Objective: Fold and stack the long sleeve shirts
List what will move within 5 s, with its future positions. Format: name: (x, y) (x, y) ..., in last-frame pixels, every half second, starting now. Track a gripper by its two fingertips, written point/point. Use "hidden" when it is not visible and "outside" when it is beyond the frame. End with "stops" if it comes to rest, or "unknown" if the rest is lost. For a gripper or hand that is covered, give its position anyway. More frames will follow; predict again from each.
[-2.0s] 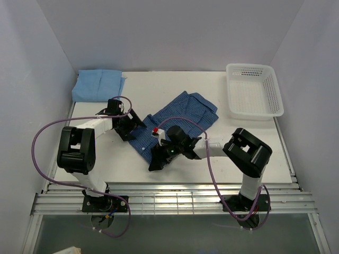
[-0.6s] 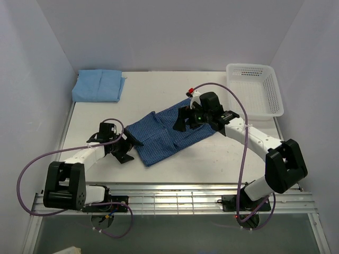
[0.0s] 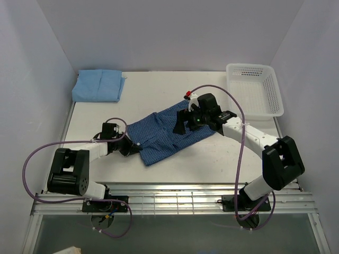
dark blue checked shirt: (171, 131) (164, 129) (160, 125) (157, 127) (157, 128) (159, 128) (163, 125) (165, 123) (168, 122) stops
robot's left gripper: (142, 149)/(142, 149) (134, 137)/(134, 137) (131, 126)/(131, 126) (137, 114)/(137, 114) (139, 114)/(139, 114) (141, 115)/(141, 115) (153, 109)/(153, 109) (161, 108)/(161, 108) (180, 109)/(180, 109) (186, 114)/(186, 114) (185, 116)/(189, 114)
robot's right gripper: (173, 131)/(186, 126) (170, 125)/(170, 125) (150, 128)/(150, 128) (139, 136)/(139, 136) (147, 130)/(148, 130) (166, 118)/(166, 118) (179, 125)/(179, 125) (190, 127)/(190, 126) (187, 127)/(187, 127) (187, 127)/(187, 127) (190, 124)/(190, 124)

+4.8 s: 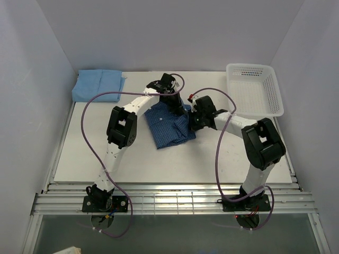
dark blue checked shirt: (169, 122) (171, 122) (171, 122) (173, 122) (175, 123) (176, 124) (176, 127) (173, 131) stops
robot's left gripper: (186, 116)/(186, 116) (182, 117)/(195, 110) (154, 98)/(167, 90) (145, 107)/(158, 99) (148, 111)/(160, 103) (160, 117)/(171, 110) (156, 127)/(168, 119) (148, 140)/(161, 131) (162, 111)/(174, 105) (169, 115)/(180, 110) (159, 124)/(169, 116)
robot's right gripper: (188, 128)/(189, 128) (193, 116)/(199, 115) (168, 118)/(180, 112) (166, 124)/(178, 119) (180, 134)/(193, 131) (183, 137)/(195, 132) (187, 137)/(197, 131) (186, 125)/(195, 118) (184, 126)/(194, 121) (186, 133)/(197, 131) (186, 130)/(197, 125)

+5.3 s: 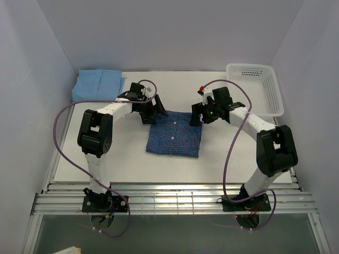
dark blue checked shirt: (175, 134) (175, 134) (175, 134) (175, 133) (177, 134) (181, 134) (181, 134) (182, 135) (183, 133) (184, 131) (177, 126)
robot's left gripper: (157, 123)/(168, 115) (161, 123)/(173, 117) (162, 134)/(174, 128) (163, 134)/(175, 128) (164, 131)/(176, 128) (179, 123)/(193, 125) (187, 134)/(204, 139) (187, 135)/(205, 139) (186, 133)/(204, 136) (191, 131)/(191, 131) (183, 124)/(183, 124)
robot's right gripper: (190, 124)/(202, 120) (195, 128)/(209, 128) (191, 128)/(203, 131) (190, 124)/(197, 126) (197, 125)/(197, 125) (200, 125)/(201, 125) (198, 122)/(199, 122) (195, 122)/(195, 122) (194, 120)/(194, 120) (192, 118)/(192, 118) (183, 103)/(190, 108)

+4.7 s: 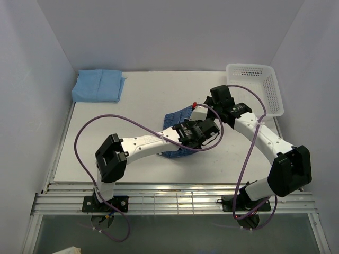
dark blue checked shirt: (184, 131) (171, 122) (171, 109) (155, 87) (133, 76) (124, 78) (138, 80) (141, 81) (118, 83) (108, 86) (108, 83)
robot's left gripper: (191, 131)/(191, 131) (176, 120)/(176, 120) (169, 104)/(169, 104) (151, 76)/(151, 76) (127, 62)/(127, 62) (117, 70)/(117, 70) (134, 69)/(134, 69) (135, 70)/(135, 70) (102, 73)/(102, 73) (92, 81)/(92, 81) (92, 80)/(92, 80)
robot's right gripper: (191, 117)/(192, 118) (181, 91)/(194, 98) (194, 90)/(206, 96) (200, 101)/(214, 103) (202, 101)/(217, 102) (202, 101)/(217, 103) (203, 102)/(217, 103) (203, 105)/(217, 106) (200, 106)/(214, 108) (199, 107)/(213, 108) (197, 107)/(211, 108)

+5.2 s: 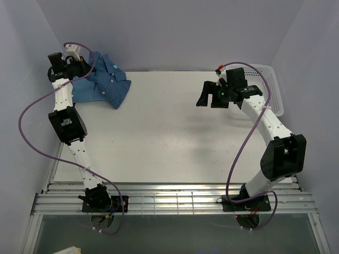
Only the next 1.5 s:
dark blue checked shirt: (109, 80) (103, 82) (99, 84) (97, 87)
robot's left gripper: (95, 70)/(95, 70) (88, 71)/(88, 71) (65, 81)/(81, 81) (65, 68)/(80, 62)
robot's right gripper: (197, 104)/(211, 106) (196, 104)/(210, 106) (196, 108)/(210, 110) (205, 106)/(221, 107)

